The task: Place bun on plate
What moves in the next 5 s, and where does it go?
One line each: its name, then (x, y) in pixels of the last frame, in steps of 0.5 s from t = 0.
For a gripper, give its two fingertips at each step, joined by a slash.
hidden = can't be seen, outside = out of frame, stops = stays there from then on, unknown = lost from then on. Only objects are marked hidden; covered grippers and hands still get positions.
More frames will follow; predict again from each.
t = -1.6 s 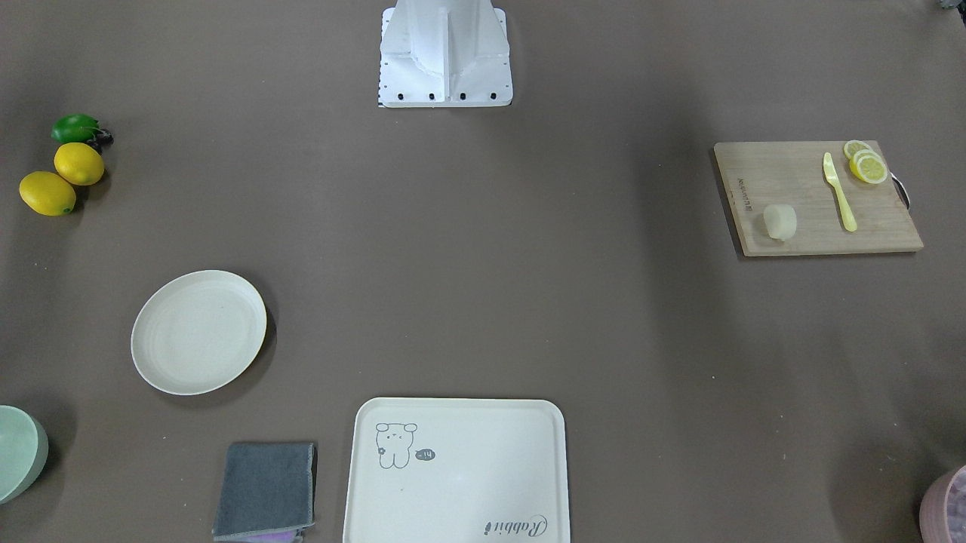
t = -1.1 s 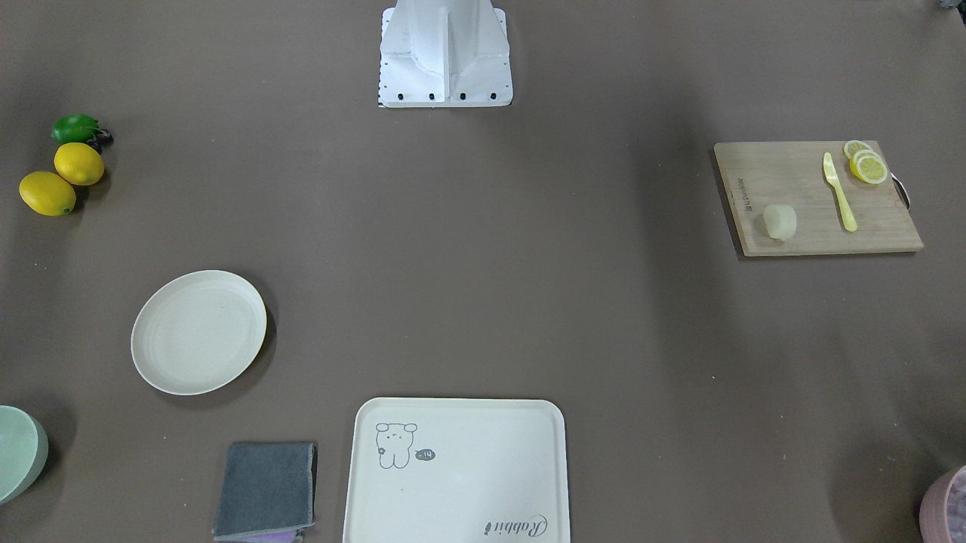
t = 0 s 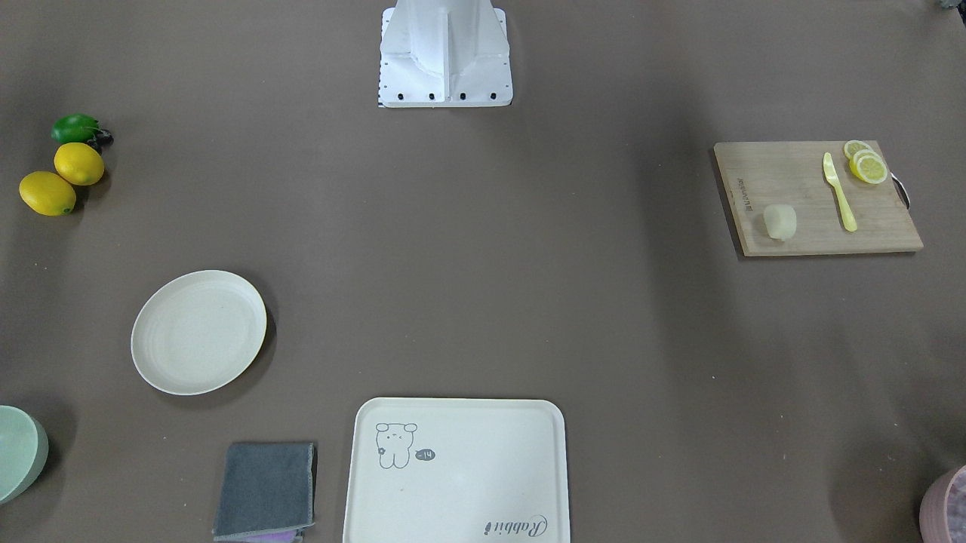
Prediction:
robot's right gripper: outside outside outside outside outside outside outside outside outside (121, 317)/(58, 330) (159, 317)/(100, 327)

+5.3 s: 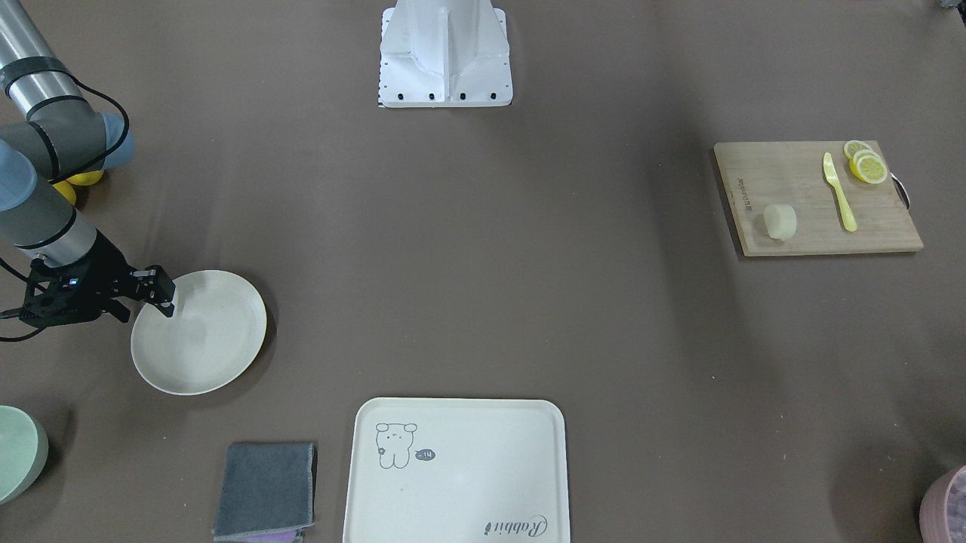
round cream plate: (199, 332) (223, 335) (249, 337) (301, 332) (370, 296) (440, 259) (454, 252) stops
robot's left gripper: outside outside outside outside outside outside outside (921, 211)/(873, 211) (842, 219)/(794, 221) (815, 222)/(770, 222) (804, 222)/(765, 221)
robot's right gripper: (157, 321)/(107, 327) (142, 334)/(132, 335) (176, 346)/(173, 346) (308, 310)/(305, 310) (388, 264)/(386, 265) (395, 257)/(391, 257) (406, 254)/(372, 261) (395, 247)/(342, 254) (379, 251)/(325, 258) (362, 261)/(309, 266) (315, 274)/(260, 277)

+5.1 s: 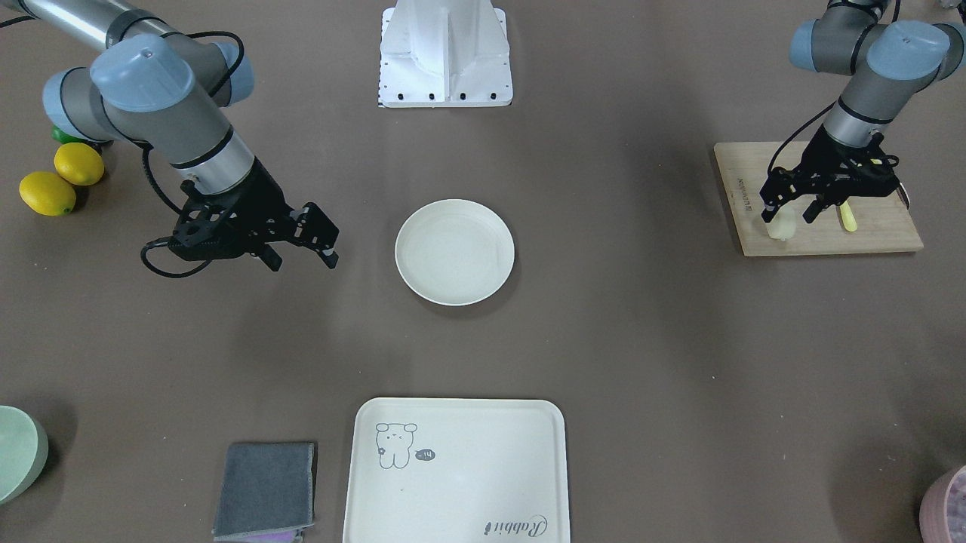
pale steamed bun: (779, 222) (782, 221) (785, 221) (785, 222) (782, 225) (719, 224) (617, 221) (504, 226) (475, 235) (457, 244) (454, 245)
robot's left gripper: (803, 222)/(765, 221) (797, 223)/(772, 223) (796, 222)/(778, 221) (794, 223)/(783, 222) (787, 228)/(775, 228) (686, 223)/(673, 225) (564, 210)/(549, 211) (501, 224)/(487, 225) (479, 238)/(466, 239) (460, 244)/(447, 246) (470, 244)/(433, 247)
robot's right gripper: (303, 277)/(247, 279) (203, 294)/(137, 298) (47, 282)/outside outside outside outside outside outside stops

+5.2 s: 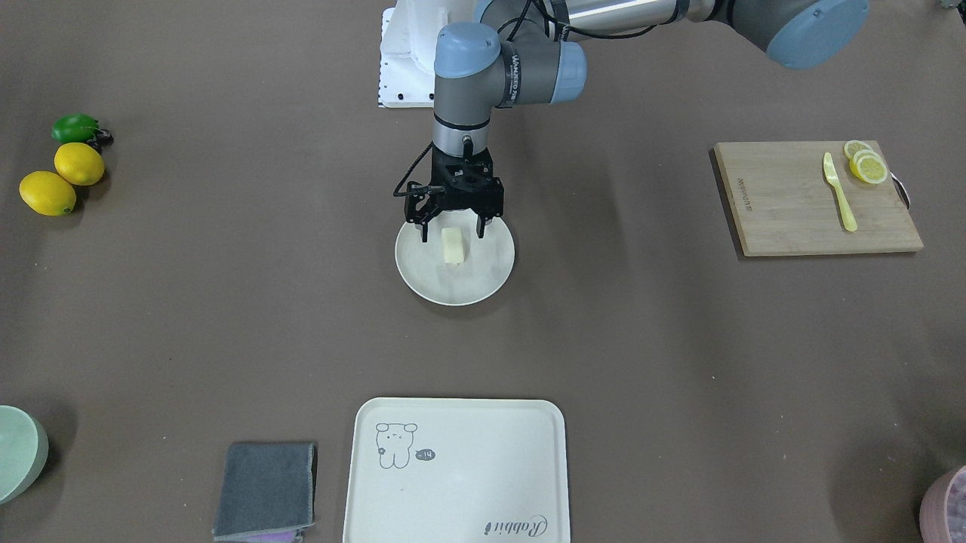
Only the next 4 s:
robot's left gripper: (477, 239)/(425, 242) (556, 241)/(497, 241) (717, 287)/(651, 286) (946, 290)/(875, 289) outside outside stops

